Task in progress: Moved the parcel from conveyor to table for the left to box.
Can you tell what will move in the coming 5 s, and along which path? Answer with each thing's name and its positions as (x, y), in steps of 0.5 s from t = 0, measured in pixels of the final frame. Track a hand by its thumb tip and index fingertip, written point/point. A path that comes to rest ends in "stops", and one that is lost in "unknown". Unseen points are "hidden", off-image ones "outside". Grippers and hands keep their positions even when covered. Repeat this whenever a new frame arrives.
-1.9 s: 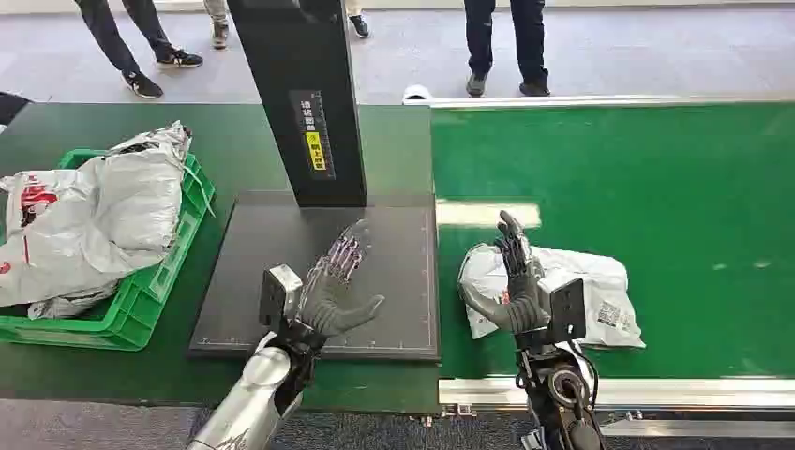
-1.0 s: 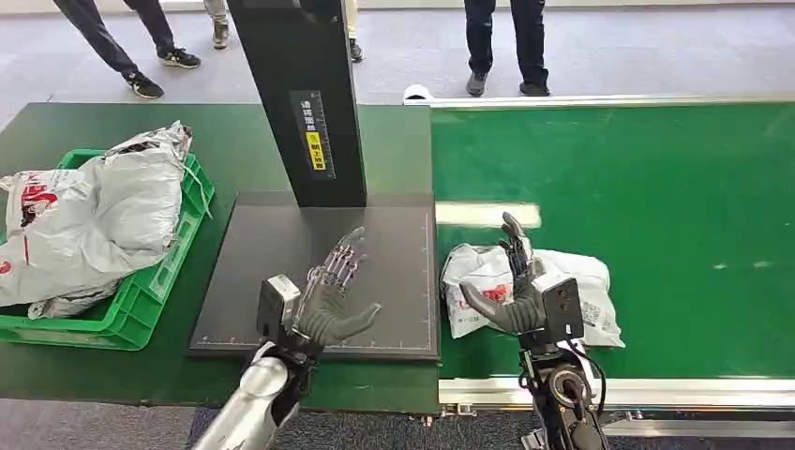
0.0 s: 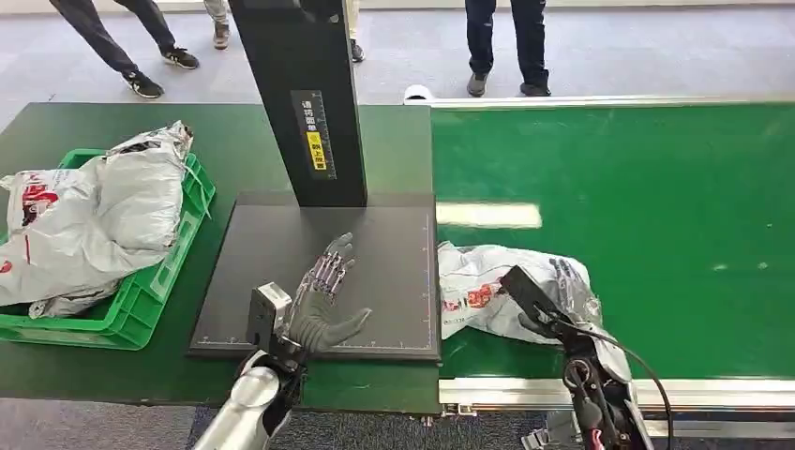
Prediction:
white plastic parcel with red print: (518, 292) (515, 291) (513, 288) (525, 253) (525, 225) (478, 227) (450, 230) (406, 273) (363, 288) stops
left robot hand: (370, 310)/(350, 234) (364, 308)/(344, 234) (359, 303)/(337, 229) (349, 299)/(323, 225) (341, 293)/(310, 220) (337, 278)/(304, 208) (337, 270)/(301, 201) (304, 252)/(252, 198) (286, 254)/(232, 200) (301, 250)/(250, 197) (316, 247)/(267, 193)
right robot hand: (519, 317)/(553, 260) (529, 313)/(554, 271) (532, 308)/(550, 267) (548, 279)/(577, 241) (553, 251)/(588, 216) (517, 227)/(540, 194) (492, 213)/(504, 181) (447, 249)/(442, 218) (409, 267)/(396, 240) (404, 268)/(391, 240) (400, 269)/(387, 240)

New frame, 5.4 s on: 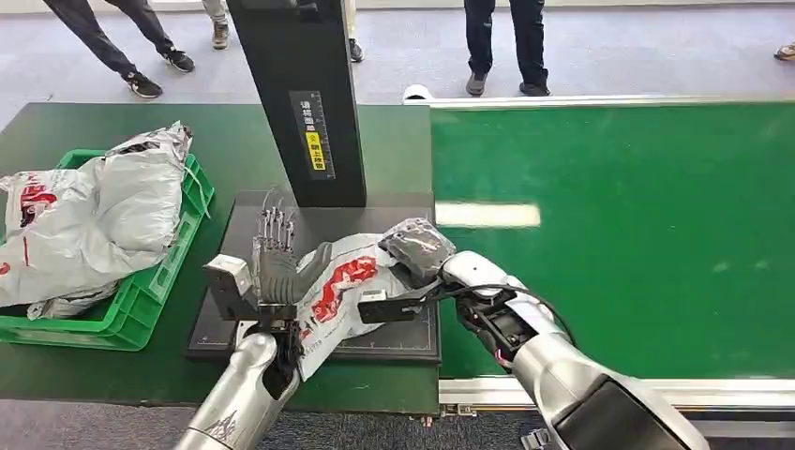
left robot hand: (328, 245)/(281, 190) (329, 245)/(282, 191) (330, 245)/(283, 191) (329, 246)/(281, 192) (325, 247)/(276, 194) (319, 249)/(269, 197) (311, 252)/(259, 200) (302, 255)/(248, 204) (304, 255)/(250, 204) (307, 255)/(255, 203) (344, 270)/(298, 194)
right robot hand: (396, 270)/(383, 240) (394, 273)/(372, 224) (394, 271)/(367, 209) (397, 260)/(366, 188) (399, 243)/(367, 154) (416, 226)/(403, 136) (452, 209)/(481, 131) (488, 191)/(559, 126) (502, 229)/(566, 178) (497, 257)/(554, 213) (493, 270)/(548, 226)

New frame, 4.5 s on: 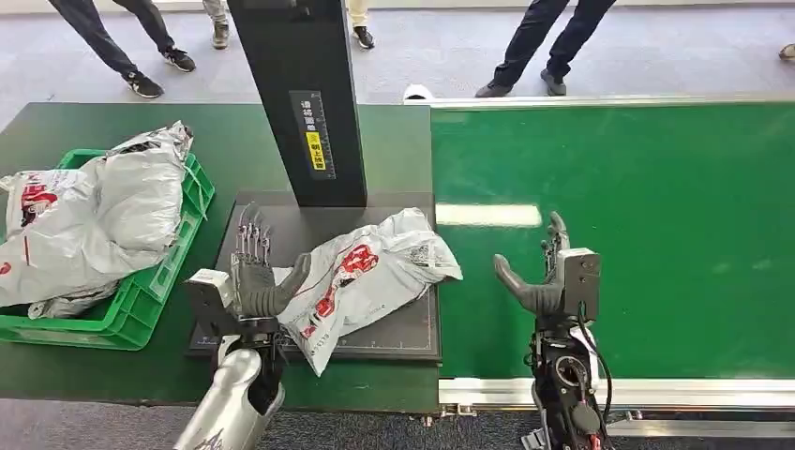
white plastic parcel with red print: (364, 278) (364, 278) (364, 278) (365, 273) (366, 270) (360, 269) (356, 269) (337, 246) (286, 208) (153, 145) (124, 152)
left robot hand: (307, 255)/(255, 203) (344, 270)/(298, 194) (337, 290)/(331, 208) (330, 299)/(340, 226) (326, 298)/(336, 234) (324, 291)/(326, 250) (320, 287)/(318, 258) (302, 275)/(304, 234) (258, 248)/(259, 194) (145, 189)/(119, 132) (109, 182)/(84, 133)
right robot hand: (497, 257)/(554, 213) (493, 270)/(548, 226) (496, 281)/(549, 237) (491, 284)/(542, 238) (488, 278)/(542, 229) (488, 269)/(545, 214) (488, 266)/(547, 210) (491, 267)/(552, 211) (494, 268)/(556, 212) (496, 269)/(556, 213) (490, 267)/(550, 212)

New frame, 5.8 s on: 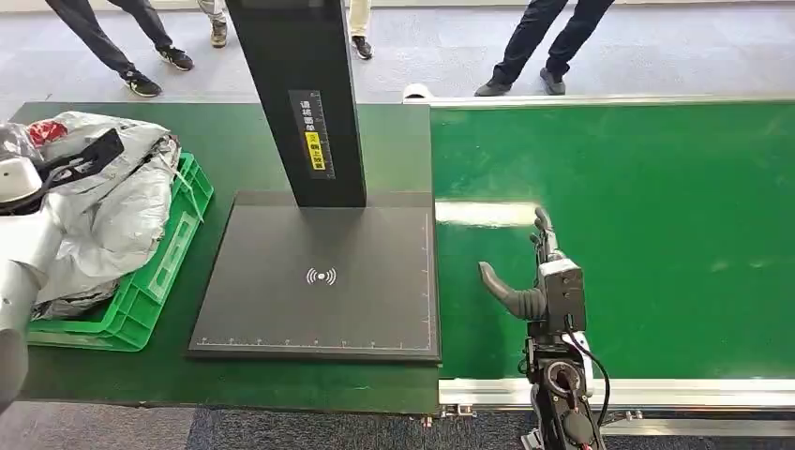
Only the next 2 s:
white plastic parcel with red print: (77, 162) (84, 169) (92, 176) (97, 177) (100, 176)
left robot hand: (50, 170)/(30, 134) (65, 179)/(51, 146) (81, 188)/(73, 157) (91, 186)/(83, 154) (95, 180)/(84, 147)
right robot hand: (482, 264)/(539, 209) (477, 265)/(533, 210) (473, 266)/(527, 211) (470, 269)/(523, 215) (470, 273)/(521, 218)

